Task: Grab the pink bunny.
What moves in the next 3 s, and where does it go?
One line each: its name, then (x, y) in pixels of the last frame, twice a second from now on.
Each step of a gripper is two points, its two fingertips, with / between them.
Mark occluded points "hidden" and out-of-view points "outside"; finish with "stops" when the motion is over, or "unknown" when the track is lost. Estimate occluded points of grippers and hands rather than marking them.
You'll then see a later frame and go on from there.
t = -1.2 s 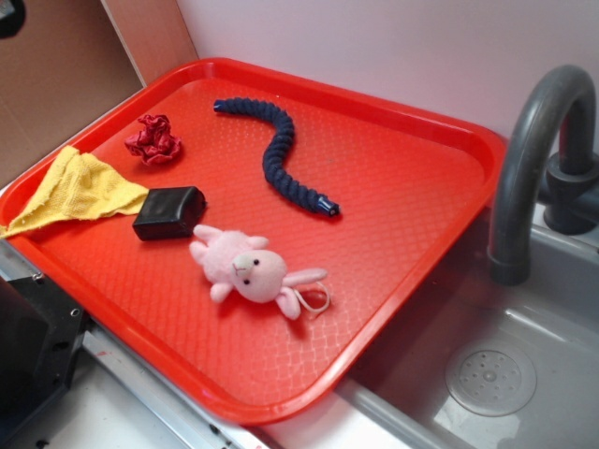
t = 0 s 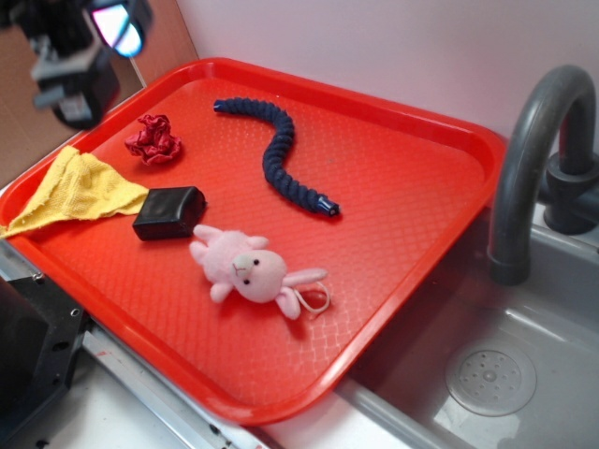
pink plush bunny: (251, 269) (251, 269) (251, 269) (251, 269) (251, 269) (245, 268) (204, 185)
robot's right gripper: (150, 74)/(115, 133) (185, 125)/(128, 188) (227, 167)/(176, 225) (246, 210)/(198, 265) (262, 246)/(220, 297) (251, 270)/(220, 310) (199, 150)/(192, 187)

